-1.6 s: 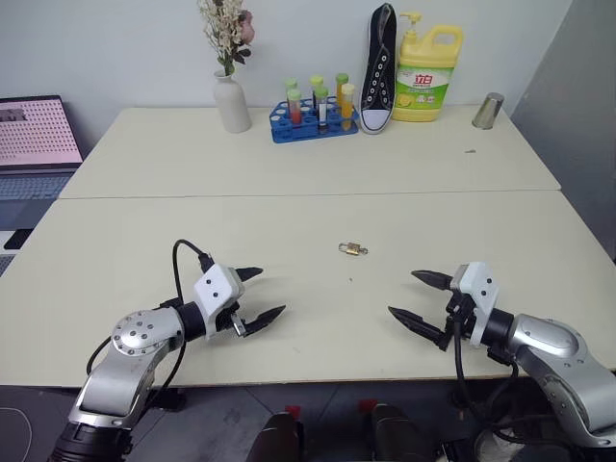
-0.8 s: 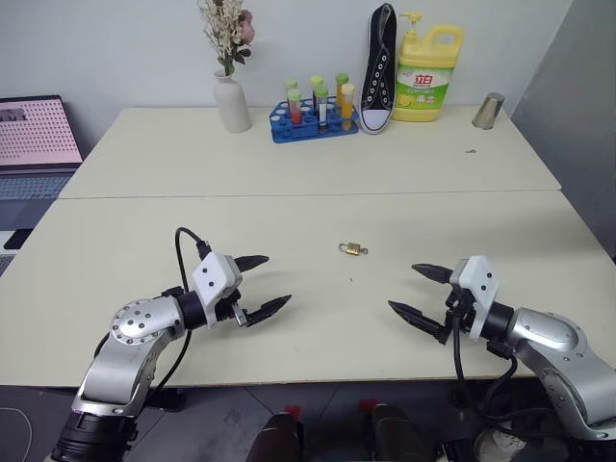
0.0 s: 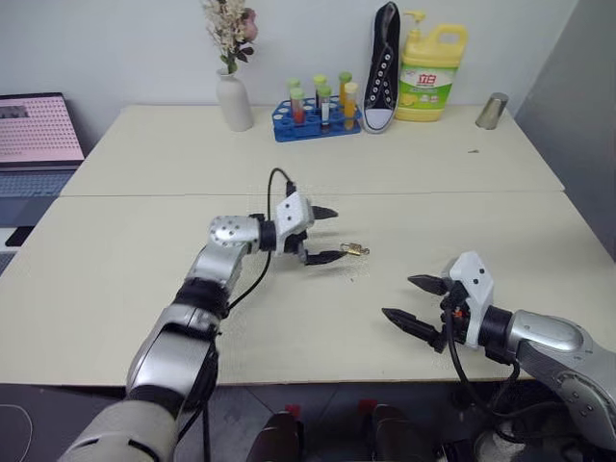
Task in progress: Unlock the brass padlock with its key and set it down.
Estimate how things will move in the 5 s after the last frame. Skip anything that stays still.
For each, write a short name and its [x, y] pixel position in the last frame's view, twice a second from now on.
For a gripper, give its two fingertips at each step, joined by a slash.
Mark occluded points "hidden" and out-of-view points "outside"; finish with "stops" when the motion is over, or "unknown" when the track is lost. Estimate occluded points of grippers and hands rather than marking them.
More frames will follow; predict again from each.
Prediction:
brass padlock: [352, 248] [351, 248] [351, 248] [351, 255] [344, 265] [319, 273] [313, 275] [314, 274] [321, 273] stops
small metal key: [366, 251] [365, 251] [364, 251] [364, 257] [357, 266] [335, 274] [329, 276] [330, 275] stops
left gripper: [339, 215]/[347, 253] [345, 225]/[353, 260] [351, 236]/[359, 267] [354, 249]/[358, 269] [346, 259]/[347, 272] [324, 265]/[323, 281] stops
right gripper: [407, 278]/[381, 309] [412, 284]/[384, 311] [418, 289]/[387, 314] [423, 284]/[392, 309] [419, 276]/[389, 303] [395, 267]/[370, 300] [364, 263]/[345, 294] [340, 266]/[325, 292] [332, 273]/[329, 280] [331, 272]/[326, 284] [332, 270]/[324, 285]

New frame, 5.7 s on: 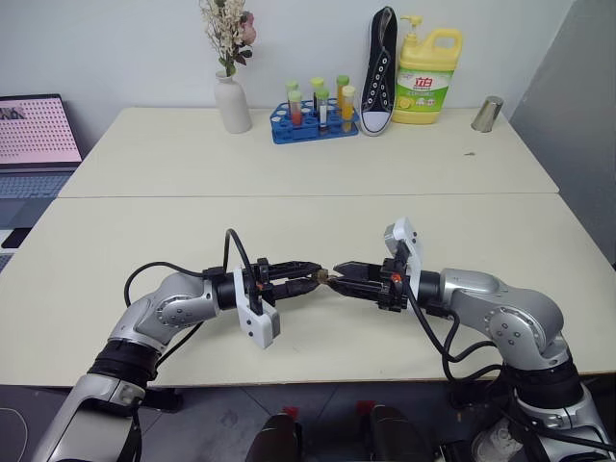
left gripper: [321, 267]/[319, 284] [321, 266]/[319, 283] [322, 266]/[320, 283] [323, 268]/[321, 285] [323, 267]/[320, 283] [321, 266]/[319, 281] [321, 266]/[319, 282] [322, 264]/[320, 280] [324, 264]/[321, 281] [326, 266]/[322, 282] [314, 270]/[316, 300]

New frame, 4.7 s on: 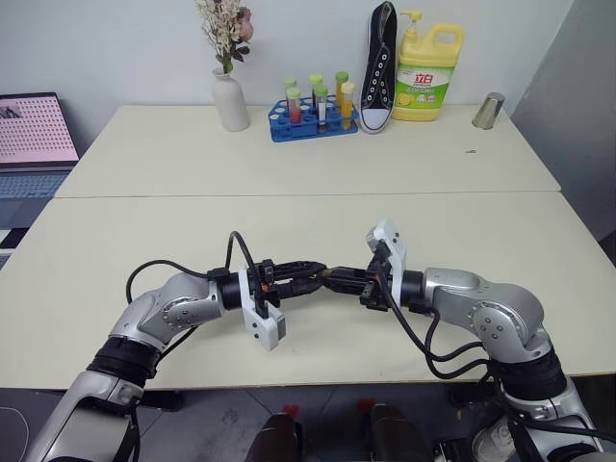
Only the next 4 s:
left gripper: [326, 267]/[322, 283] [306, 272]/[311, 311] [309, 264]/[309, 273] [318, 261]/[317, 266] [322, 272]/[322, 276] [322, 268]/[322, 272] [313, 270]/[315, 286] [298, 276]/[302, 313] [295, 274]/[301, 327]
right gripper: [325, 270]/[321, 280] [329, 267]/[325, 273] [331, 266]/[327, 273] [330, 267]/[326, 275] [329, 271]/[326, 278] [330, 272]/[326, 280] [331, 275]/[327, 282] [332, 279]/[328, 286] [336, 280]/[332, 287]

